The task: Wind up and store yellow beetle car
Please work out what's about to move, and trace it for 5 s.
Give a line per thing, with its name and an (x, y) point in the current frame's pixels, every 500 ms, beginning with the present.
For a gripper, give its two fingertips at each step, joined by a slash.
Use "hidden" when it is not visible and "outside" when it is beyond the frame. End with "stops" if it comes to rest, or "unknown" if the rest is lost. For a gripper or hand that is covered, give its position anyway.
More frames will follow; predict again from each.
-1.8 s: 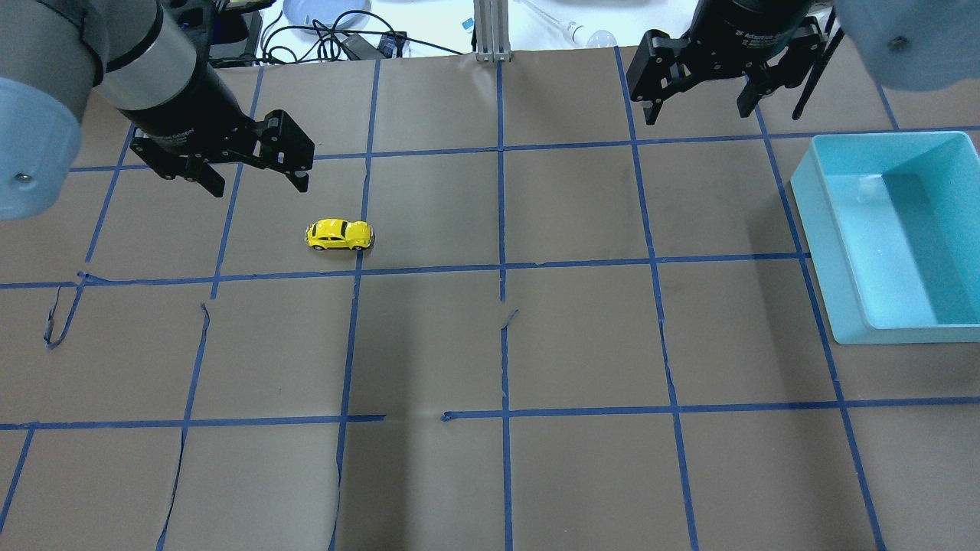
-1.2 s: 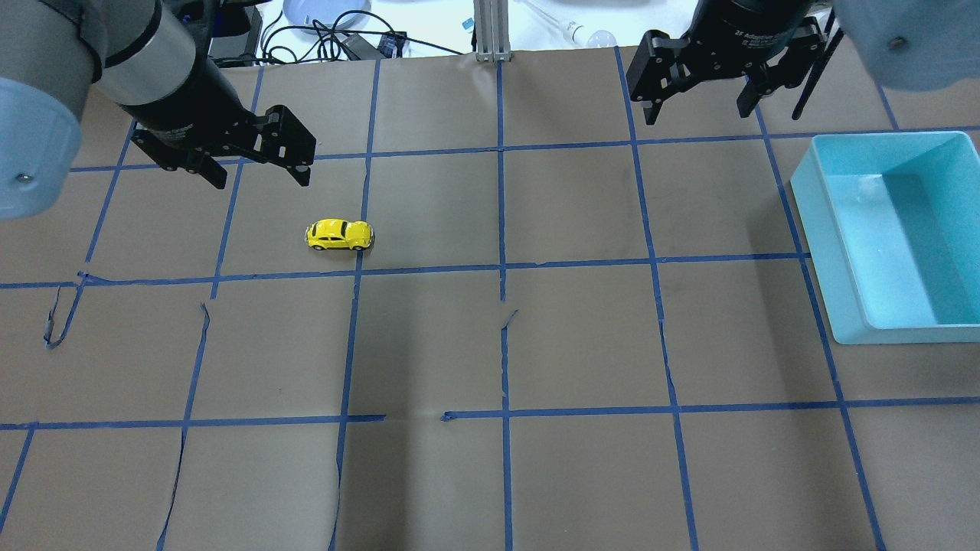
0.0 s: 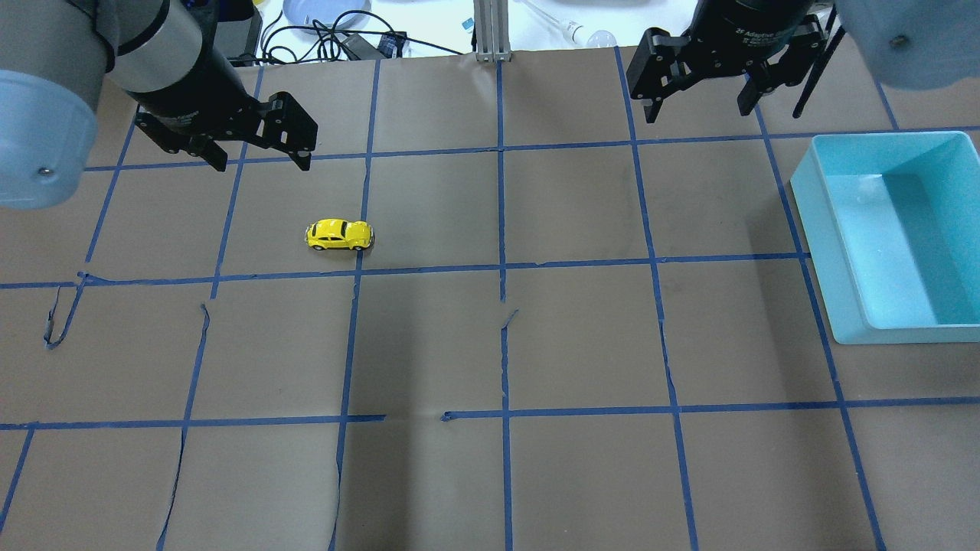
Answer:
robot's left gripper: (229, 165)/(305, 163) (229, 158)/(306, 156) (215, 165)/(294, 163) (204, 183)/(283, 188) (236, 204)/(298, 228) (276, 190)/(308, 234) (316, 177)/(320, 227) (333, 182)/(327, 229) (337, 192)/(330, 238) (337, 203)/(333, 246) (338, 211)/(333, 250)

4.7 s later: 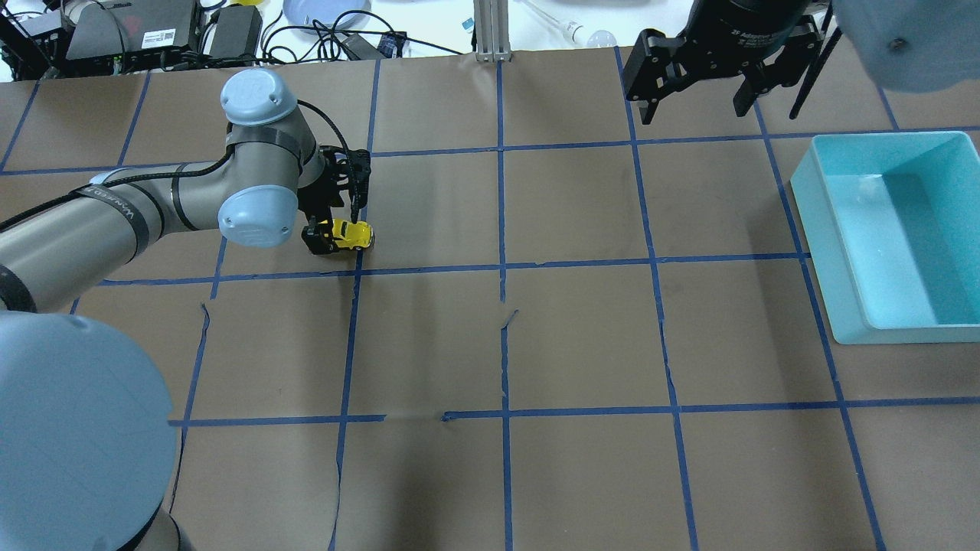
yellow toy beetle car: (340, 234) (340, 234) (339, 234) (303, 234) (265, 237) (249, 240) (229, 241) (244, 240) (303, 241) (434, 242) (516, 241)
robot's left gripper: (338, 207)/(333, 249) (337, 213)/(333, 249) (336, 220)/(333, 239) (302, 220)/(300, 239) (264, 224)/(263, 242) (241, 230)/(239, 249) (224, 227)/(221, 247) (217, 211)/(210, 250) (216, 206)/(210, 248) (221, 203)/(215, 246) (248, 196)/(247, 239)

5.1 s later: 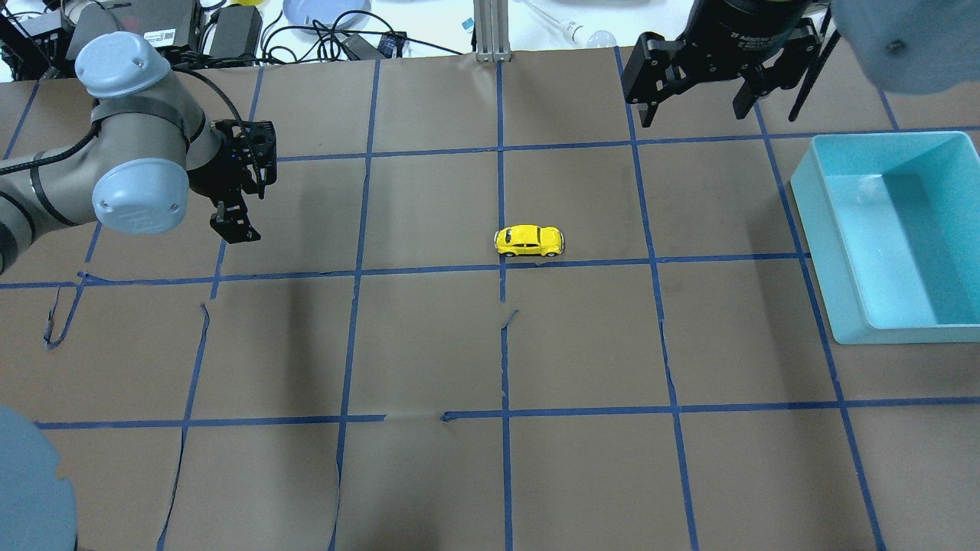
yellow toy beetle car: (530, 240) (530, 240) (530, 240) (530, 240) (530, 240) (530, 241) (530, 244) (563, 222) (671, 178) (842, 163) (896, 227)
robot's left gripper: (253, 195)/(253, 238) (257, 187)/(274, 230) (241, 180)/(282, 212) (250, 182)/(310, 198) (240, 184)/(314, 192) (219, 187)/(296, 188) (233, 189)/(309, 186) stops
robot's right gripper: (648, 119)/(734, 111) (625, 141)/(703, 132) (593, 169)/(649, 145) (553, 196)/(577, 155) (538, 238)/(539, 192) (531, 258)/(528, 214) (526, 255)/(524, 232) (560, 224)/(558, 199) (704, 172)/(704, 146) (871, 181)/(864, 154) (898, 239)/(888, 213)

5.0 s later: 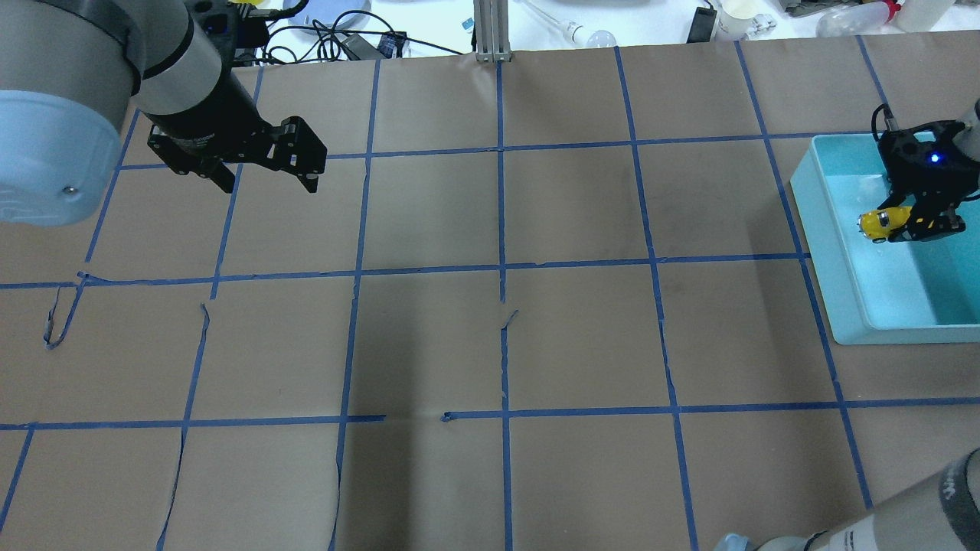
yellow toy beetle car: (897, 223) (887, 250) stops
robot's left gripper: (236, 187)/(312, 185) (236, 186)/(312, 185) (239, 185)/(314, 184) (238, 177)/(314, 177) (236, 174)/(312, 174) (235, 176)/(311, 175) (234, 174)/(310, 174) stops
robot's right gripper: (898, 234)/(888, 208) (888, 262)/(876, 237) (912, 252)/(891, 203) (907, 198)/(892, 139) (828, 160)/(832, 95) (694, 167)/(738, 108) (646, 160)/(722, 129) (666, 161)/(754, 148) stops

